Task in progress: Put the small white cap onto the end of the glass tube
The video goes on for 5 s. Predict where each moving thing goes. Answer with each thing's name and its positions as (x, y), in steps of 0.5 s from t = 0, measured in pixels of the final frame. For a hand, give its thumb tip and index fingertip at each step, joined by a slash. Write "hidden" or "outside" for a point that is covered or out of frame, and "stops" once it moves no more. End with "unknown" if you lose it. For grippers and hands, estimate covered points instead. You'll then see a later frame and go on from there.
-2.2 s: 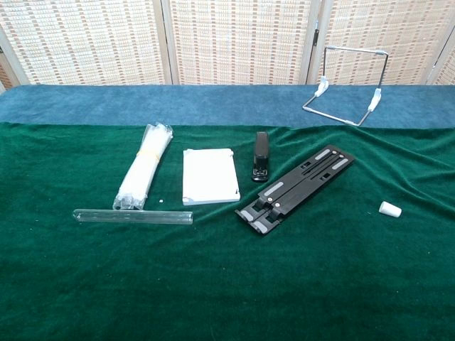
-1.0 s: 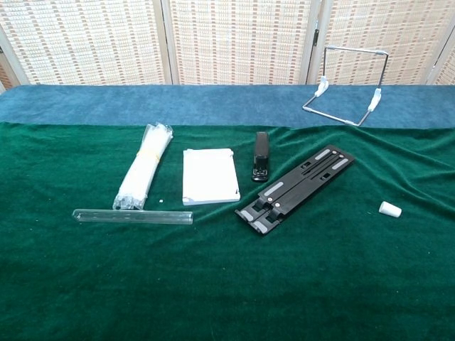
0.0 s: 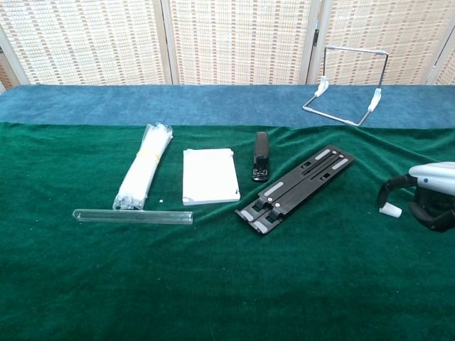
small white cap: (390, 210) (405, 212) (410, 212) (410, 211) (410, 211) (410, 211) (410, 211) (410, 211) (409, 210) (412, 184) (430, 142)
right robot hand: (410, 204)/(380, 205) (436, 206)/(405, 206) (449, 198)/(415, 196) (447, 192)/(415, 181) (434, 208)/(413, 183) (434, 215)/(423, 192) (422, 212)/(413, 197) (417, 213)/(411, 201) (414, 212)/(408, 201) (419, 186)/(410, 175) (438, 144)/(431, 132)

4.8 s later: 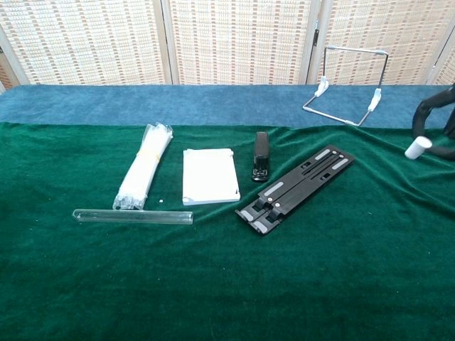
small white cap: (418, 148) (448, 134) (453, 140) (453, 143) (453, 146) (451, 139) (375, 99) (298, 78) (255, 83) (246, 87) (239, 93)
clear glass tube: (133, 217) (133, 217) (133, 217) (132, 218) (131, 222) (132, 215) (165, 171) (184, 151) (190, 149) (192, 150) (193, 153)
left robot hand: outside (95, 190)/(102, 180) (133, 213)/(141, 200) (131, 223)/(138, 209) (130, 228)/(136, 215) (132, 222)/(139, 209) (156, 182)/(162, 169) (174, 166)/(179, 153) (181, 165)/(187, 152) (183, 167)/(188, 153) (184, 168)/(189, 154)
right robot hand: (427, 149)/(418, 137) (454, 136)/(451, 124) outside outside outside outside (375, 92)/(360, 77) (314, 77)/(297, 64) (270, 81)/(253, 68) (261, 85)/(245, 72) (254, 90)/(237, 78)

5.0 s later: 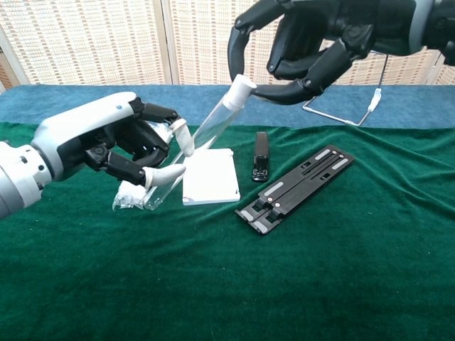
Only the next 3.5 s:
small white cap: (239, 93) (233, 100) (225, 112) (224, 117) (214, 134) (153, 182) (148, 234) (153, 235)
clear glass tube: (193, 153) (189, 159) (183, 167) (179, 167) (156, 164) (97, 191) (99, 220) (100, 225)
left robot hand: (184, 168)/(189, 154) (183, 172)/(188, 158) (183, 174)/(186, 161) (179, 173)/(183, 161) (158, 170)/(161, 157) (97, 197)/(102, 184) (94, 226)/(102, 212) (90, 229)/(109, 207)
right robot hand: (253, 90)/(236, 79) (245, 98)/(230, 87) (237, 111)/(222, 100) (237, 114)/(221, 100) (254, 89)/(201, 47) (359, 59)/(308, 16) (436, 63)/(393, 20) (454, 77)/(433, 31)

